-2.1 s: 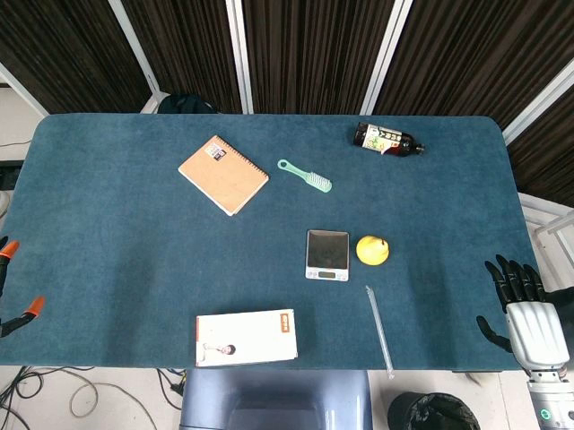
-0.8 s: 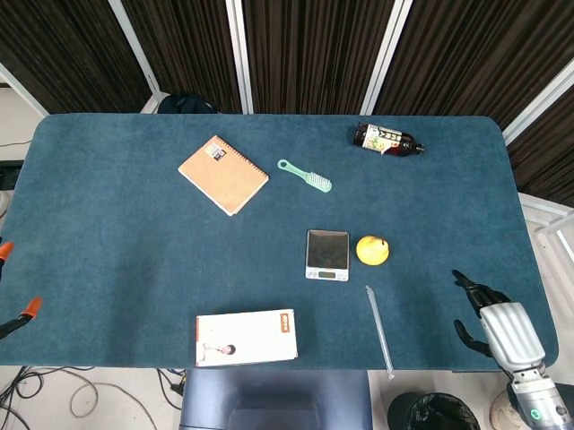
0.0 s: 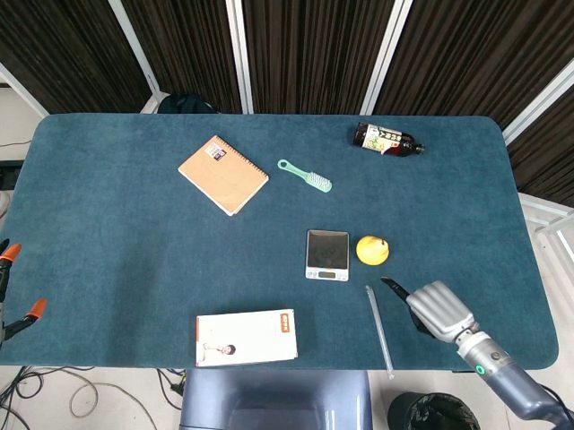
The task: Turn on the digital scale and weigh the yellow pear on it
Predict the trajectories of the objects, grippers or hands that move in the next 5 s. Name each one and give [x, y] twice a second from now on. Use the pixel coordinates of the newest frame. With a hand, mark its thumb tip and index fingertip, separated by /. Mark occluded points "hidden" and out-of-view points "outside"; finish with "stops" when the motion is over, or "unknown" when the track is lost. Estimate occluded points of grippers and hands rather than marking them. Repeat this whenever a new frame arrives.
right robot hand: [415, 320]/[382, 279] [380, 315]/[350, 279] [356, 309]/[326, 275] [337, 304]/[308, 271] [330, 303]/[303, 272] [333, 304]/[305, 273] stops

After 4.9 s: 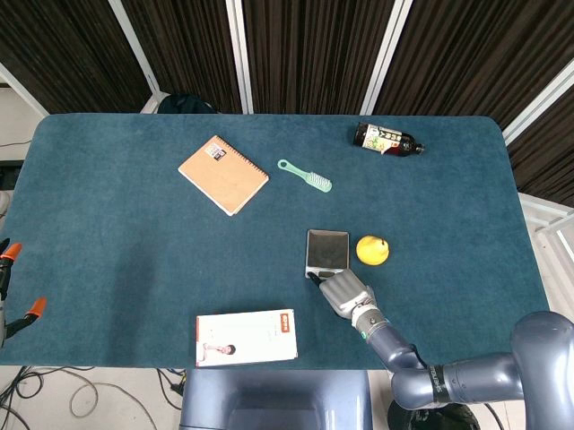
right robot hand: [335, 305]/[309, 273] [335, 305]/[309, 273] [335, 305]/[309, 273] [335, 301]/[307, 269] [332, 284]/[306, 248] [350, 261]/[338, 215] [381, 254]/[378, 197] [377, 256]/[372, 202] [370, 257]/[363, 207] [367, 261]/[359, 214] [366, 264]/[358, 221]

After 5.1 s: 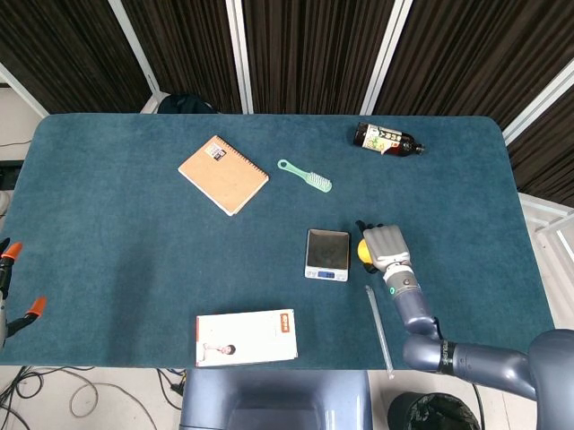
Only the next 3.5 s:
yellow pear: [373, 250] [365, 243] [342, 238] [329, 243] stops
right robot hand: [366, 264]/[358, 222] [358, 258]/[350, 217] [336, 254]/[325, 213] [323, 259]/[312, 218] [321, 258]/[307, 214] [330, 246]/[316, 195] [382, 265]/[371, 207] [426, 300]/[419, 242]

